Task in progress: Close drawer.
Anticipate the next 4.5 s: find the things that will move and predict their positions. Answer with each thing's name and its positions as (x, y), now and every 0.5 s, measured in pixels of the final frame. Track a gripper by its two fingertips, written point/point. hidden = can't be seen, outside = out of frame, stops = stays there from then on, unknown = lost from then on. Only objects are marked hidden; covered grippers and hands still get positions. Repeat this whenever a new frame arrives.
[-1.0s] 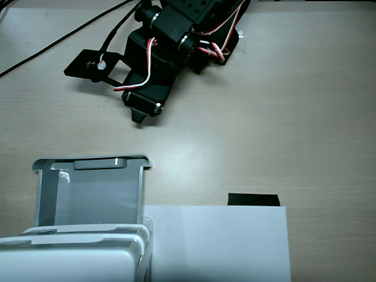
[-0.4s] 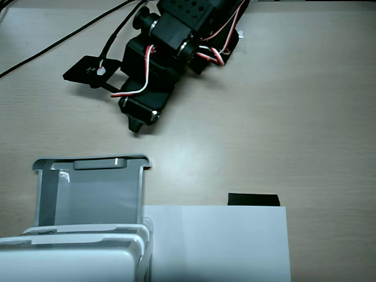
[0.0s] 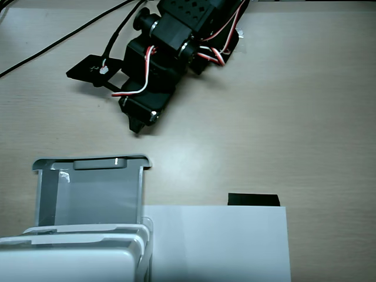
gray plastic drawer: (90, 197) (90, 197) (90, 197) (90, 197) (90, 203) (88, 232) (86, 257) stops
gripper: (137, 130)/(137, 130) (140, 122)/(140, 122) (139, 121)/(139, 121) (120, 129)/(120, 129) (115, 139)/(115, 139) (101, 178)/(101, 178) (111, 217)/(111, 217) (110, 213)/(110, 213) (126, 152)/(126, 152) (133, 130)/(133, 130)

